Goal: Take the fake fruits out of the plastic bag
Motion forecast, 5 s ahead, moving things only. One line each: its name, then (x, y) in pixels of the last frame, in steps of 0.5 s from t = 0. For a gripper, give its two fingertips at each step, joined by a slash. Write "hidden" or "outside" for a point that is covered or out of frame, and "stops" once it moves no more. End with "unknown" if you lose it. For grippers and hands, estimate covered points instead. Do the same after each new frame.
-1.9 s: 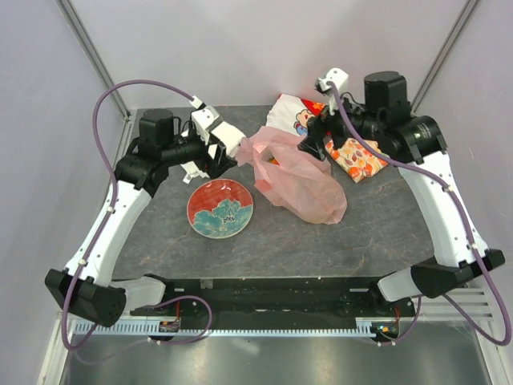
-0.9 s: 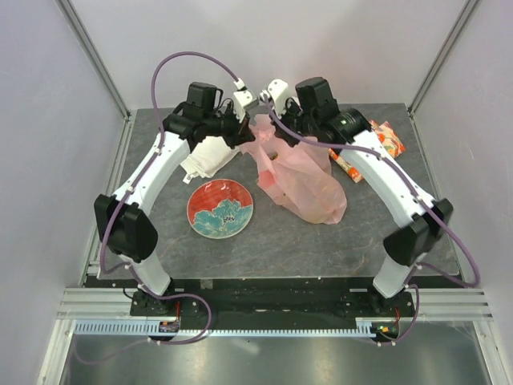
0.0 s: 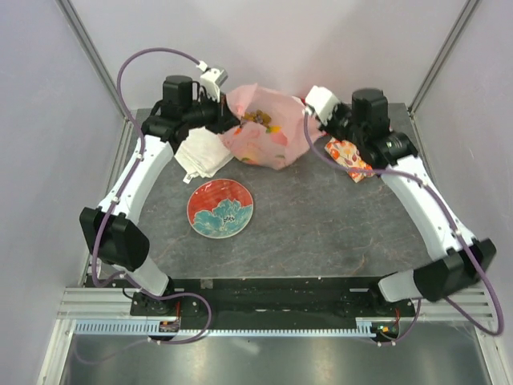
pink plastic bag: (269, 127) (280, 146) (287, 150) (273, 150) (269, 148) (276, 154) (274, 151) (274, 152) (276, 154) (282, 159) (272, 155)
dark red apple: hidden hidden (285, 156) hidden hidden (275, 156) (280, 157) hidden hidden (278, 165) hidden
yellow-brown longan bunch: (257, 119) hidden (269, 141) hidden hidden (269, 138) (269, 139) hidden hidden hidden hidden
red-orange fruit: (239, 132) hidden (248, 145) hidden hidden (245, 151) (245, 152) (246, 152) (246, 156) (245, 171) (241, 164)
robot's left gripper: (240, 122)/(240, 122) (239, 166)/(239, 166) (243, 135)/(243, 135) (230, 136)/(230, 136) (228, 142)/(228, 142) (227, 144)/(227, 144) (227, 148)/(227, 148) (229, 143)/(229, 143) (230, 152)/(230, 152) (222, 170)/(222, 170) (226, 155)/(226, 155)
robot's right gripper: (327, 118)/(327, 118) (364, 175)/(376, 152) (275, 135)/(277, 129) (258, 151)/(266, 139) (254, 137)/(265, 126) (281, 188)/(287, 179) (274, 137)/(277, 134) (270, 138)/(273, 135) (295, 193)/(297, 189) (324, 189)/(328, 184) (279, 167)/(281, 162)

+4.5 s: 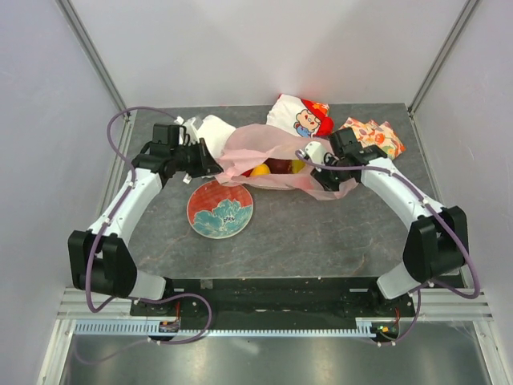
pink plastic bag: (282, 160) (273, 156) (271, 154) (271, 154) (274, 159) (271, 160) (268, 160) (268, 159) (268, 158) (268, 157) (273, 155)
dark red apple: (278, 165) hidden hidden (278, 157) hidden (281, 172) hidden hidden hidden (271, 156) (275, 156)
red-orange fruit: (245, 172) (241, 164) (240, 161) (240, 160) (243, 166) stops
green fruit: hidden (266, 152) (267, 151) (267, 152) (258, 159) (256, 159) (256, 160) (256, 159) (255, 157) (255, 155) (256, 152)
robot's left gripper: (222, 170)/(222, 170) (225, 156)/(225, 156) (226, 148)/(226, 148) (226, 148)/(226, 148) (226, 156)/(226, 156) (223, 169)/(223, 169) (222, 168)/(222, 168) (224, 169)/(224, 169) (225, 167)/(225, 167) (225, 165)/(225, 165) (225, 162)/(225, 162)
robot's right gripper: (326, 192)/(329, 187) (279, 168)/(282, 162) (275, 144)/(277, 138) (263, 148)/(263, 148) (286, 185)/(286, 185) (271, 168)/(275, 161) (272, 171)/(283, 158) (271, 169)/(283, 154) (268, 164)/(281, 149) (273, 155)/(276, 152) (278, 145)/(286, 137)

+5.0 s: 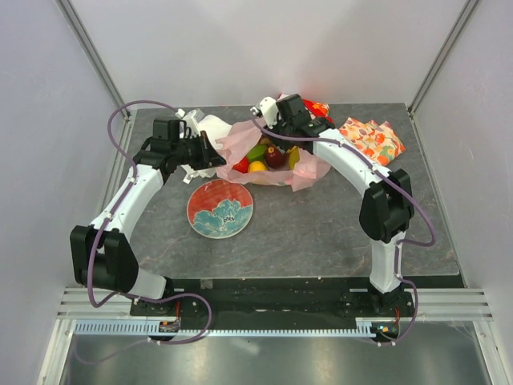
pink plastic bag: (273, 155) (282, 158) (300, 182) (306, 194) (304, 194) (307, 190) (308, 177) (301, 167) (296, 166) (296, 166) (292, 177)
dark red apple: (275, 156) (280, 163) hidden hidden hidden (290, 165) (264, 182) (236, 209) (229, 219) (224, 215) (217, 196)
yellow-brown longan bunch: (267, 141) hidden (305, 181) hidden hidden (293, 181) hidden (296, 166) stops
red-orange fruit: (240, 165) (244, 172) (264, 190) (274, 199) (274, 198) hidden hidden (269, 176) (270, 176) hidden (269, 183)
round yellow fruit: (257, 168) (263, 172) hidden (291, 210) (291, 209) hidden hidden hidden hidden hidden (282, 196)
green fruit: (256, 152) hidden (297, 196) (295, 195) (294, 194) (301, 194) hidden (293, 180) (293, 180) hidden (289, 182)
robot's left gripper: (225, 162)/(225, 162) (225, 169)/(225, 169) (243, 185)/(243, 185) (246, 184)/(246, 184) (247, 180)/(247, 180) (249, 175)/(249, 175) (250, 154)/(250, 154) (241, 134)/(241, 134) (242, 136)/(242, 136) (242, 135)/(242, 135) (239, 152)/(239, 152)
robot's right gripper: (278, 145)/(286, 137) (340, 174)/(344, 170) (336, 186)/(343, 174) (313, 205)/(320, 182) (310, 208)/(313, 191) (297, 165)/(306, 143) (254, 187)/(257, 163) (230, 230)/(228, 208) (224, 230)/(224, 210) (223, 228)/(223, 203) (267, 146)/(273, 133)

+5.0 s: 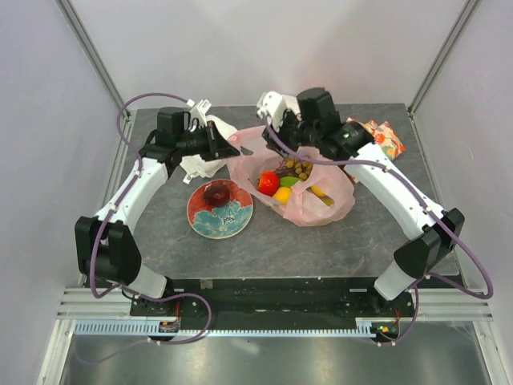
pink plastic bag: (292, 177) (297, 189) (298, 191) (297, 187) (299, 175) (300, 168) (299, 167) (295, 167) (288, 164) (282, 162) (281, 162)
yellow-brown longan bunch: (297, 168) (304, 171) hidden hidden (292, 158) (289, 161) (292, 161) (292, 160) (284, 160) (276, 159) (277, 157)
red-orange fruit: (269, 183) (269, 188) (269, 186) (270, 181) (271, 177) (274, 173) (278, 174) (277, 173) (270, 170) (262, 167) hidden
green fruit: (289, 182) (288, 183) (289, 184) hidden (287, 180) hidden hidden (288, 172) hidden hidden hidden
robot's left gripper: (239, 153)/(239, 153) (246, 177)/(246, 177) (250, 179)/(250, 179) (254, 177)/(254, 177) (257, 170)/(257, 170) (264, 146)/(264, 146) (256, 135)/(256, 135) (266, 131)/(266, 131) (269, 119)/(269, 119) (240, 110)/(251, 113) (243, 148)/(250, 153)
robot's right gripper: (267, 146)/(273, 133) (308, 213)/(313, 200) (302, 198)/(310, 181) (285, 172)/(298, 156) (295, 161)/(299, 157) (293, 158)/(297, 153) (294, 159)/(297, 154) (285, 153)/(288, 148) (264, 175)/(266, 170) (277, 158)/(280, 153) (277, 153)/(279, 148)

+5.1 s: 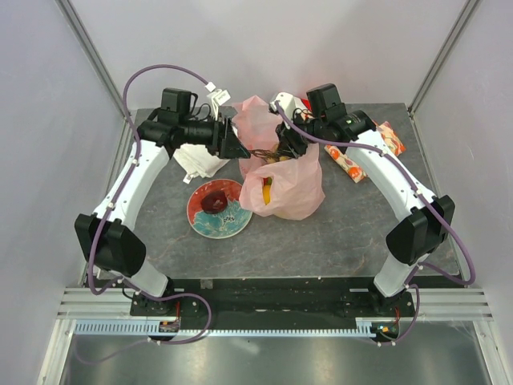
pink plastic bag: (281, 162) (281, 162) (281, 162) (286, 161) (304, 157) (304, 156) (304, 156) (304, 156) (304, 156) (297, 156) (298, 159)
yellow-brown longan bunch: (277, 156) (277, 156) (277, 157) (277, 152) (270, 125) (226, 162) (231, 173) (233, 180) (225, 189) stops
robot's left gripper: (243, 150)/(250, 155) (243, 142)/(250, 147) (247, 147)/(255, 154) (256, 157)/(256, 157) (240, 120)/(240, 120) (204, 167)/(204, 167) (212, 173)/(212, 173) (213, 175)/(213, 175) (204, 177)/(208, 181) (206, 145)/(216, 153) (256, 97)/(270, 113)
robot's right gripper: (276, 153)/(279, 148) (277, 154)/(279, 148) (276, 154)/(279, 149) (278, 162)/(288, 146) (308, 157)/(325, 148) (309, 155)/(326, 147) (309, 159)/(326, 151) (309, 160)/(326, 152) (309, 160)/(327, 152) (296, 163)/(312, 150) (294, 180)/(308, 165)

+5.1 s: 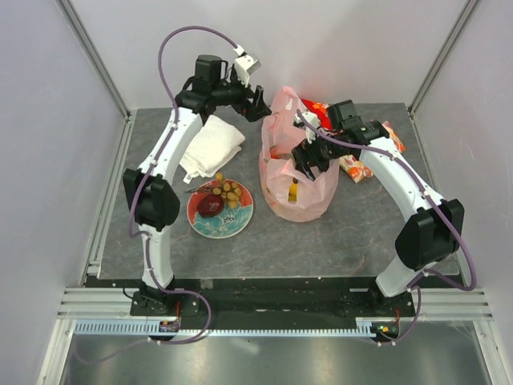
pink plastic bag: (298, 160) (301, 159) (316, 137) (319, 148) (316, 169) (314, 179) (311, 182) (308, 181) (305, 180) (306, 176) (305, 174)
red-orange fruit: (275, 154) (279, 157) (294, 145) (291, 149) (284, 167) (282, 169) stops
round yellow fruit: hidden hidden hidden (312, 160) (304, 182) (302, 190) (305, 192) (303, 191) (300, 187) (300, 177) (297, 173)
green fruit: hidden (292, 159) (303, 148) (303, 154) (299, 163) (297, 164) (294, 166) hidden hidden (292, 159) (290, 160)
robot's left gripper: (257, 97)/(271, 112) (291, 111)/(291, 111) (287, 76)/(287, 76) (271, 133)/(271, 133) (269, 167)/(269, 167) (269, 164)/(269, 164) (270, 163)/(270, 163) (269, 164)/(269, 164) (269, 164)/(269, 164) (270, 162)/(270, 162) (268, 154)/(268, 154)
robot's right gripper: (294, 180)/(308, 165) (296, 187)/(310, 172) (334, 141)/(352, 132) (332, 197)/(348, 183) (322, 197)/(336, 174) (321, 227)/(331, 203) (299, 199)/(312, 179) (293, 187)/(311, 175) (295, 191)/(314, 182) (294, 179)/(308, 171) (288, 182)/(299, 168)

